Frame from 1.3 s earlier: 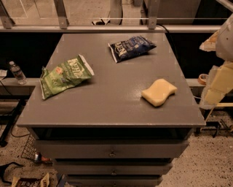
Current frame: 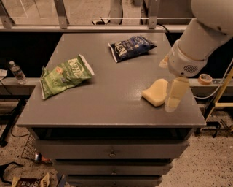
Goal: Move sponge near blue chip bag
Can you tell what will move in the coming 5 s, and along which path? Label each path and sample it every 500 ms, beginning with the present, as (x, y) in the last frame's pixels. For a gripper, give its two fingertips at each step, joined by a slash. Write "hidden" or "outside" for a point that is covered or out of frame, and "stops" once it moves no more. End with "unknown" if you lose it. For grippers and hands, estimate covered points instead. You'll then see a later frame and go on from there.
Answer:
yellow sponge: (159, 92) (159, 92) (159, 92) (160, 92) (164, 84) (167, 76) (160, 68) (148, 59) (143, 56) (143, 54) (143, 53)
robot gripper: (169, 110)/(160, 65) (166, 111)/(159, 69) (164, 109)/(159, 76) (164, 106)/(159, 82) (167, 97)/(163, 76) (169, 89)/(165, 68) (163, 79)/(158, 60) (152, 69)/(147, 53) (148, 64)/(143, 49) (147, 62)/(143, 48) (147, 61)/(143, 47)

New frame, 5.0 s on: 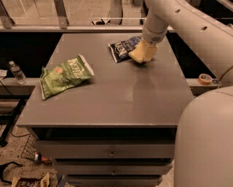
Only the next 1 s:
yellow sponge: (143, 53) (143, 55) (145, 60)
robot gripper: (147, 61)/(143, 47) (147, 63)/(142, 45) (149, 67)/(142, 41)

